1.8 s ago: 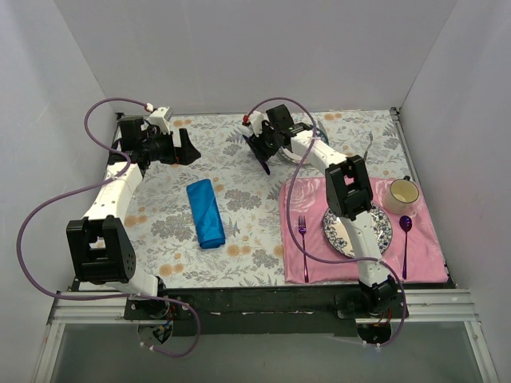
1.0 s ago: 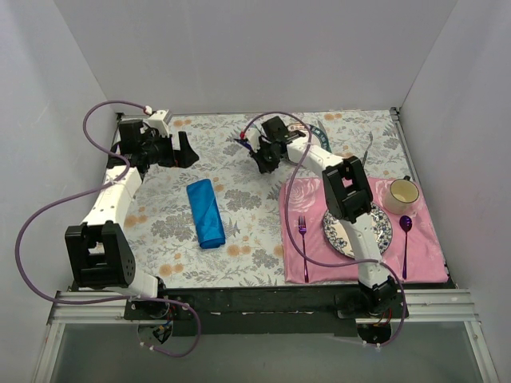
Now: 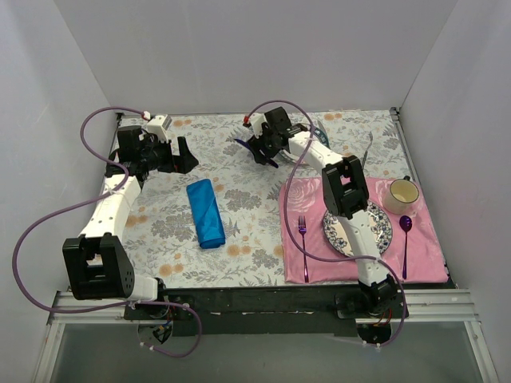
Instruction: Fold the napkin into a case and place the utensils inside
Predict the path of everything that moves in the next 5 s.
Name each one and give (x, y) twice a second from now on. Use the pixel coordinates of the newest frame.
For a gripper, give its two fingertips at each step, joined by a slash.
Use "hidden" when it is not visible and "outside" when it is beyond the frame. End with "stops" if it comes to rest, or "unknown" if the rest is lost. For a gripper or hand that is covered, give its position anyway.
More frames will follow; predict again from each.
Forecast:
purple knife: (256, 153) (254, 155) (247, 177) (244, 186) (244, 186) (244, 186) (244, 185) (243, 181) (239, 172) (233, 171) (224, 181)
robot's left gripper: (175, 158)/(198, 161) (174, 159)/(197, 162) (173, 159)/(196, 162) (172, 159)/(196, 162) (173, 161)/(196, 164) (172, 160)/(196, 163) (175, 160)/(198, 162) (177, 161)/(200, 162) (185, 170)/(204, 165) (192, 173)/(205, 159) (193, 169)/(203, 153)
robot's right gripper: (256, 161)/(266, 151) (256, 161)/(261, 156) (253, 181)/(255, 179) (252, 191)/(255, 184) (252, 192)/(253, 187) (253, 188)/(253, 188) (252, 187)/(252, 187) (252, 184)/(252, 184) (247, 176)/(247, 176) (240, 175)/(240, 175) (228, 183)/(228, 183)

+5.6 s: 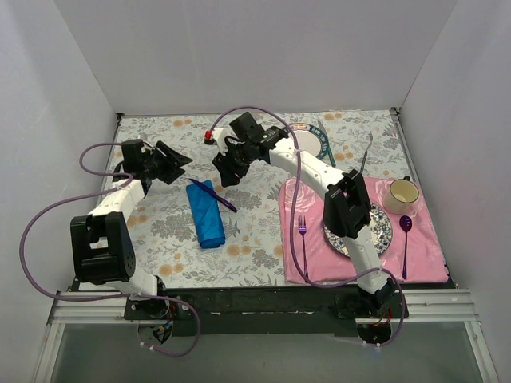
purple knife: (213, 195) (213, 195) (213, 195) (213, 194) (211, 187) (208, 176) (204, 170) (201, 171) (199, 172) stops
robot's left gripper: (184, 170)/(191, 159) (159, 173)/(166, 162) (157, 172)/(164, 160) (154, 174)/(160, 162) (154, 175)/(161, 163) (156, 176)/(166, 160) (173, 168)/(182, 154) (186, 162)/(189, 156) (190, 159)/(190, 158) (193, 160)/(193, 159) (195, 158)/(195, 158)
robot's right gripper: (223, 185)/(228, 175) (223, 203)/(227, 194) (223, 204)/(226, 196) (219, 200)/(221, 196) (219, 197)/(219, 197) (217, 184)/(217, 184) (209, 174)/(209, 174) (205, 172)/(205, 172) (201, 182)/(209, 168) (210, 180)/(212, 172) (203, 187)/(204, 183)

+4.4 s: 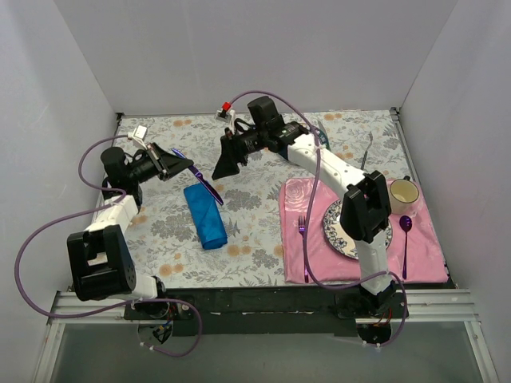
purple knife: (198, 176) (198, 174) (200, 177) (201, 180) (201, 182) (199, 184) (197, 186) (194, 188) (191, 189) stops
robot's left gripper: (193, 161)/(193, 161) (194, 158)/(194, 158) (193, 157)/(196, 153) (165, 146)/(180, 132) (168, 158)/(179, 147) (176, 160)/(185, 152) (182, 159)/(184, 157) (182, 167)/(184, 165) (179, 164)/(181, 163) (176, 161)/(178, 160) (179, 165)/(182, 164)
robot's right gripper: (211, 177)/(215, 169) (204, 186)/(205, 181) (202, 185)/(202, 185) (206, 192)/(206, 192) (203, 195)/(203, 195) (199, 196)/(199, 196) (198, 197)/(198, 197) (199, 200)/(210, 188) (225, 193)/(236, 180) (239, 200)/(241, 195) (239, 216)/(239, 216)

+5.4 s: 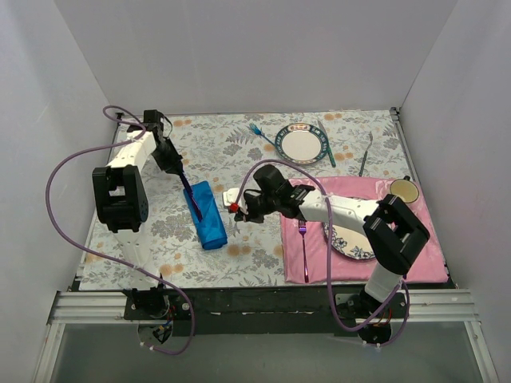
purple knife: (189, 193) (189, 195) (190, 197) (192, 204) (193, 209) (195, 213) (197, 216) stops
robot's left gripper: (181, 173)/(183, 172) (181, 179)/(183, 178) (181, 181)/(184, 179) (183, 186)/(185, 184) (186, 196)/(188, 194) (191, 198)/(193, 196) (191, 207)/(193, 205) (188, 208)/(194, 204) (183, 199)/(194, 193) (170, 176)/(184, 162) (152, 134)/(170, 116)
robot's right gripper: (234, 220)/(234, 220) (234, 223)/(234, 223) (233, 236)/(233, 236) (226, 252)/(226, 252) (223, 250)/(223, 250) (223, 250)/(223, 250) (222, 250)/(222, 250) (222, 249)/(222, 249) (224, 253)/(224, 253) (222, 226)/(221, 222) (248, 115)/(263, 101)

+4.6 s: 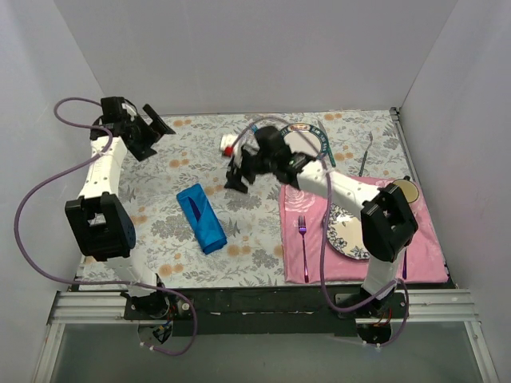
blue fork: (266, 138) (266, 138) (266, 138) hidden hidden hidden hidden (255, 154) stops
robot's left gripper: (157, 152)/(175, 132) (152, 140)/(170, 121) (152, 150)/(169, 129) (151, 150)/(168, 129) (148, 155)/(164, 133) (146, 155)/(162, 133) (144, 156)/(159, 133) stops
robot's right gripper: (224, 187)/(228, 168) (253, 127)/(268, 116) (249, 134)/(265, 126) (251, 141)/(267, 133) (248, 141)/(264, 135) (243, 145)/(256, 141) (234, 157)/(247, 149) (249, 156)/(256, 146) (246, 163)/(247, 160) (239, 170)/(245, 158) (251, 156)/(258, 144)

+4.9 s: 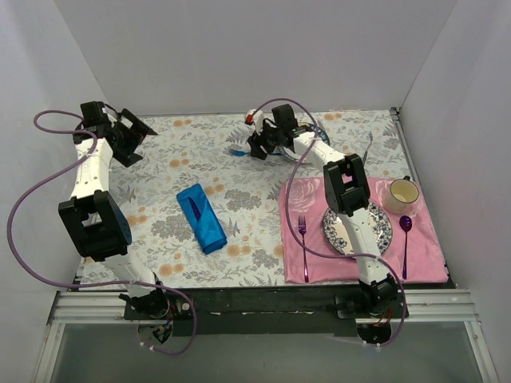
blue fork: (255, 154) (255, 156) (246, 163) (241, 170) (239, 162) (236, 155) (228, 159) (228, 163) (228, 162) (216, 164) (203, 167)
robot's left gripper: (142, 157)/(156, 133) (141, 157)/(155, 133) (141, 157)/(154, 133) (140, 157)/(154, 133) (143, 152)/(159, 134) (155, 141)/(169, 133) (191, 139)/(200, 138) (198, 141)/(205, 140) (200, 141)/(204, 140) (203, 141)/(204, 141) (178, 143)/(178, 143)
robot's right gripper: (251, 155)/(257, 143) (253, 158)/(255, 154) (242, 164)/(242, 164) (238, 172)/(239, 170) (241, 170)/(241, 170) (236, 149)/(236, 149) (224, 158)/(224, 158) (224, 158)/(224, 158) (224, 160)/(224, 160) (223, 161)/(223, 161) (218, 166)/(228, 154)

